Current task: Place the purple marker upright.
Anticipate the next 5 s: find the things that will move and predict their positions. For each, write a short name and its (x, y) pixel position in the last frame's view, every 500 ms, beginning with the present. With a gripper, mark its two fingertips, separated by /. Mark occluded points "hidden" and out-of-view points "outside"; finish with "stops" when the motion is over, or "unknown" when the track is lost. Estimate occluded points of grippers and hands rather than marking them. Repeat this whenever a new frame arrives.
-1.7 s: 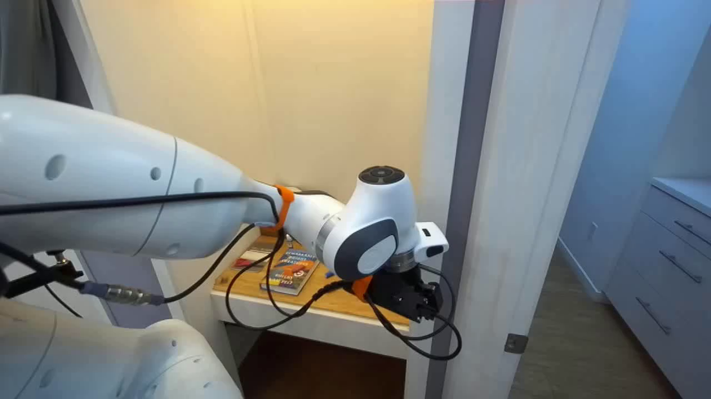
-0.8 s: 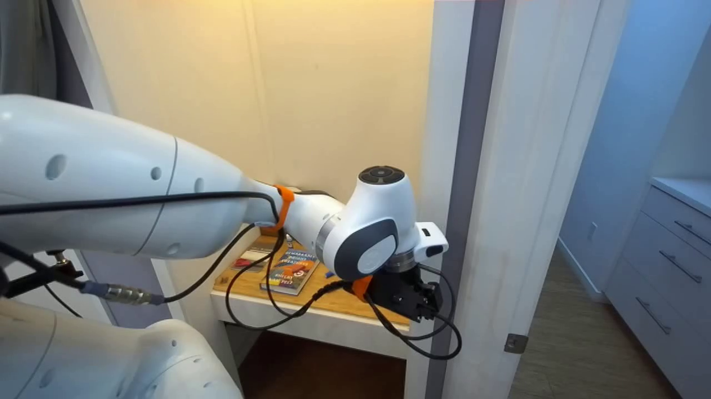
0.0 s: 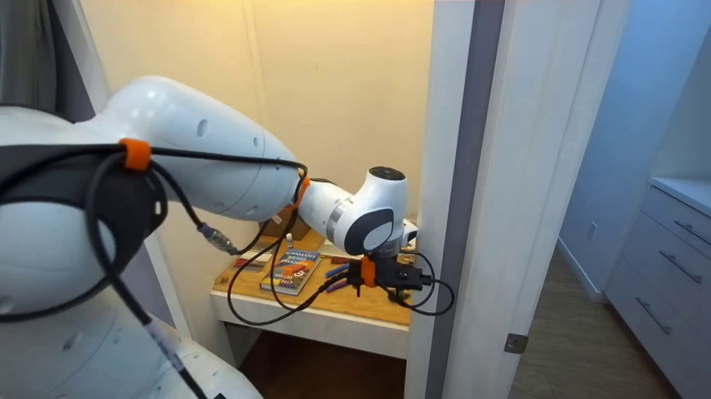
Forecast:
gripper: (396, 297)/(362, 294) (392, 290)/(360, 291) (391, 289)/(360, 289) (367, 274)/(336, 272) (355, 268)/(326, 268) (364, 265)/(339, 271) (369, 264)/(346, 271) (369, 263)/(346, 271) (369, 263)/(346, 271) (363, 261)/(342, 268) (348, 257)/(329, 267)

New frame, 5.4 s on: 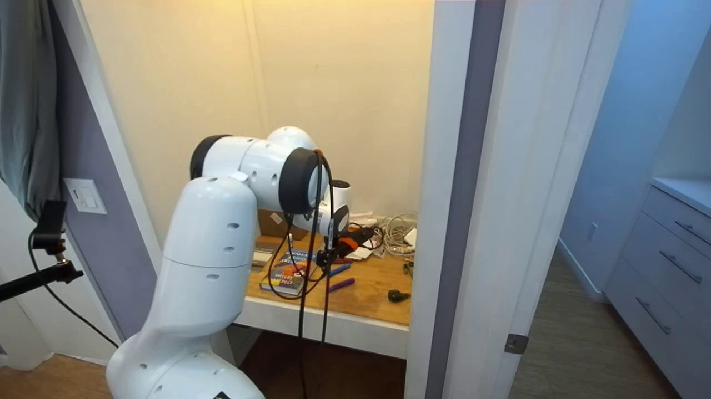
purple marker: (340, 285) (340, 285) (340, 285) (340, 285) (340, 285) (340, 285) (341, 286) (342, 287) (341, 280) (339, 270) hidden
gripper: (341, 259)/(325, 271) (342, 259)/(326, 271) (337, 268)/(323, 280) (336, 272)/(326, 286) (340, 276)/(331, 291) (341, 276)/(333, 292) (340, 281)/(335, 290) (339, 285)/(337, 288) (338, 278)/(336, 281) (335, 266)/(332, 269) (333, 263)/(330, 266)

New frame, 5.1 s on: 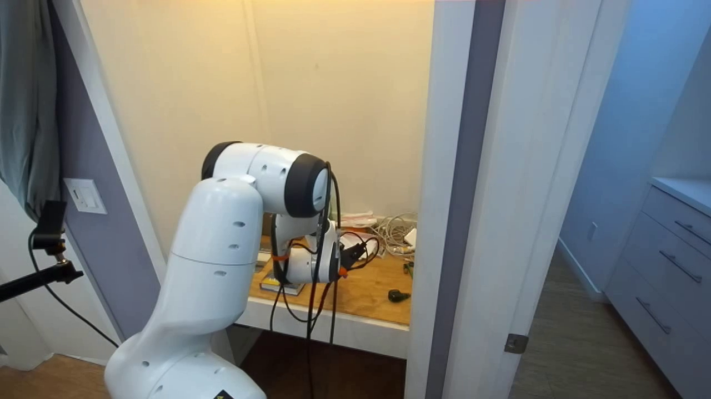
gripper: (333, 262)/(330, 265) (330, 256)/(326, 259) (334, 255)/(330, 258) (341, 249)/(336, 251) (347, 234)/(343, 235) (347, 237)/(343, 238) (359, 243)/(354, 243) (368, 246)/(363, 246) stops

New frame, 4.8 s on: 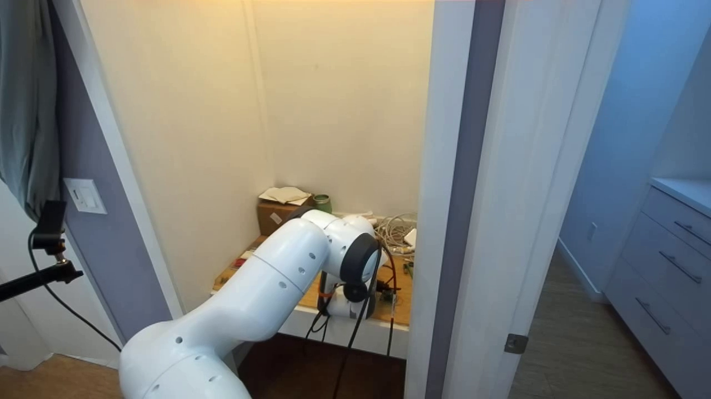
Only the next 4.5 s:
gripper: (368, 243)/(364, 243) (366, 248)/(362, 248) (371, 249)/(357, 246) (372, 243)/(351, 239) (369, 235)/(348, 231) (372, 232)/(351, 228) (370, 221)/(349, 214) (359, 224)/(339, 216) (353, 231)/(333, 223) (348, 233)/(327, 226)

